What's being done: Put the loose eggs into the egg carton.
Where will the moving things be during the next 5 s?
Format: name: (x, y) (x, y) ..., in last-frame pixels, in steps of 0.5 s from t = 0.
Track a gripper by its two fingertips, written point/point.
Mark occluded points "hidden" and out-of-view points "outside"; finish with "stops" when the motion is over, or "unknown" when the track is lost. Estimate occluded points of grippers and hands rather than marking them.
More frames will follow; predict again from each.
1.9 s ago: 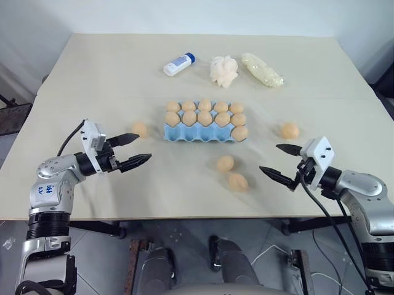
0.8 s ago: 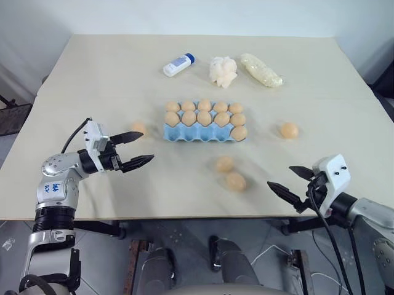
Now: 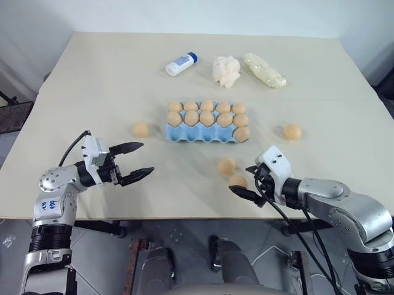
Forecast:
brown egg: (238, 183) (239, 180) (244, 137) (230, 121) (223, 126) (223, 129) (223, 132) (223, 132) (223, 132) (223, 132) hidden
brown egg: (227, 166) (226, 165) (224, 165) (223, 165) (223, 165) (224, 165) (225, 165) (225, 165) (225, 165) (222, 162) (211, 134)
left gripper: (144, 144)/(155, 168) (143, 143)/(154, 167) (145, 137)/(157, 161) (145, 133)/(158, 157) (145, 131)/(158, 155) (144, 129)/(158, 152) (144, 126)/(158, 149) (142, 125)/(156, 148) (140, 126)/(154, 149) (136, 130)/(152, 153) (136, 129)/(152, 152)
right gripper: (245, 169)/(228, 186) (244, 173)/(232, 184) (249, 131)/(237, 140) (236, 116)/(223, 125) (243, 128)/(228, 143) (267, 146)/(252, 165) (291, 165)/(275, 188) (282, 162)/(268, 187) (234, 152)/(222, 173) (221, 153)/(212, 168) (213, 125)/(201, 138)

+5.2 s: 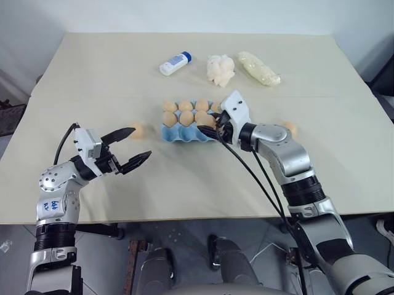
brown egg: (206, 123) (205, 127) (205, 130) (204, 133) (201, 133) (199, 133) (197, 133) (196, 133) (196, 133) (196, 133) hidden
brown egg: (288, 130) (287, 130) (287, 130) (287, 130) (284, 128) (283, 127) (282, 126) (259, 111) (215, 104) (182, 119) (178, 131)
brown egg: (136, 131) (136, 131) (136, 131) (136, 131) (133, 131) (131, 132) (128, 133) (128, 132) (128, 132) (127, 133) (124, 133)
left gripper: (136, 128)/(152, 151) (137, 133)/(152, 157) (138, 140)/(150, 162) (138, 145)/(148, 167) (136, 145)/(146, 167) (134, 144)/(144, 167) (131, 143)/(143, 166) (128, 140)/(141, 163) (119, 137)/(135, 159) (107, 134)/(127, 154) (103, 133)/(124, 149)
right gripper: (209, 114)/(196, 126) (238, 124)/(223, 138) (276, 136)/(258, 152) (309, 142)/(288, 159) (326, 128)/(300, 139) (306, 122)/(284, 130) (290, 121)/(274, 127) (265, 104)/(248, 112) (221, 98)/(205, 107) (186, 112)/(172, 120) (179, 116)/(164, 128)

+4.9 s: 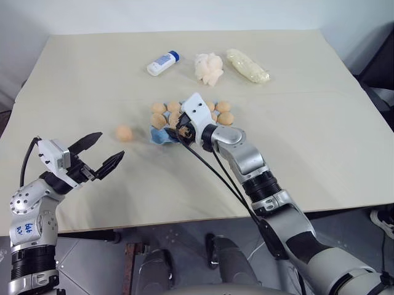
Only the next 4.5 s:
brown egg: hidden hidden (210, 132) (212, 132) (214, 132) (216, 132) stops
brown egg: (124, 133) (126, 133) (124, 134) (127, 133) (129, 130) (132, 126) (139, 116) (166, 125) (167, 132) (167, 133)
left gripper: (103, 133)/(124, 151) (103, 133)/(125, 145) (84, 121)/(113, 128) (91, 130)/(122, 133) (107, 125)/(134, 128) (119, 120)/(141, 123) (135, 109)/(154, 113) (166, 116)/(181, 126) (167, 109)/(185, 124) (142, 110)/(159, 126)
right gripper: (179, 119)/(164, 128) (180, 106)/(163, 128) (236, 116)/(227, 143) (254, 118)/(251, 145) (257, 117)/(254, 144) (260, 117)/(256, 144) (262, 117)/(259, 144) (267, 119)/(260, 146) stops

